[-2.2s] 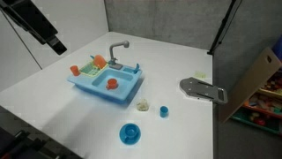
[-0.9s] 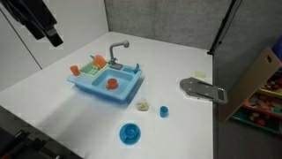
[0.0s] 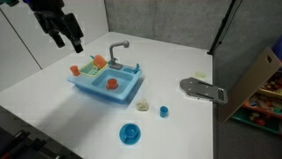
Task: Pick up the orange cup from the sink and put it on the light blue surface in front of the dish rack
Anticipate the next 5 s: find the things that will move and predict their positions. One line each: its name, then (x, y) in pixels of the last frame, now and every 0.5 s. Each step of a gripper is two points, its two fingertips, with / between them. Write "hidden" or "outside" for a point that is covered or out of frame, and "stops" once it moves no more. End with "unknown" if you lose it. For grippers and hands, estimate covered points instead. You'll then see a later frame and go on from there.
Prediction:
gripper: (79, 53)/(63, 48) (90, 58)/(75, 53) (93, 60)/(78, 55) (93, 62)/(78, 57) (96, 61)/(82, 57) (104, 61)/(91, 57) (109, 66)/(96, 61) (111, 76)/(99, 72) (112, 80)/(100, 76) (113, 75)/(100, 72) (112, 75)/(100, 72)

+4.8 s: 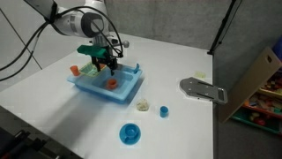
orange cup with handle: (112, 84) (112, 84) (112, 84) (112, 84) (112, 84) (112, 84) (112, 83) (112, 82) (113, 78) (113, 74) (110, 75)
gripper: (112, 75)/(100, 72) (114, 76)/(102, 73) (114, 81)/(102, 78) (114, 84)/(102, 81) (114, 85)/(102, 81) (114, 83)/(103, 80) (113, 81)/(105, 79) (109, 81)/(108, 81) (111, 76)/(110, 76) (109, 74)/(108, 74) (105, 75)/(104, 75)

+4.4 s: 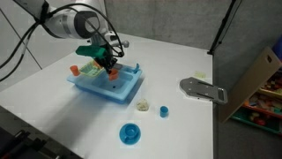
orange cup with handle: (113, 74) (110, 75) (108, 75) (103, 76) (96, 76) (91, 75) (88, 74) (87, 75) (86, 76) stops
gripper: (110, 73)/(109, 73) (105, 75)/(104, 75) (105, 76)/(104, 75) (98, 75)/(97, 75) (91, 75)/(91, 76) (87, 77)/(86, 77) (83, 75)/(83, 76) (83, 76)/(82, 76) (82, 77)/(81, 77) (82, 78)/(81, 78) (85, 76)/(77, 79)

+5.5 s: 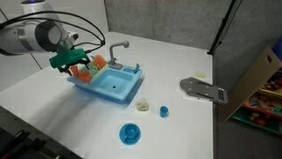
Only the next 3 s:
gripper: (88, 69)/(72, 75) (92, 67)/(75, 69) (92, 68)/(75, 67) (85, 67)/(66, 63) (71, 58)/(50, 52) (50, 48)/(29, 41) (37, 40)/(15, 33)

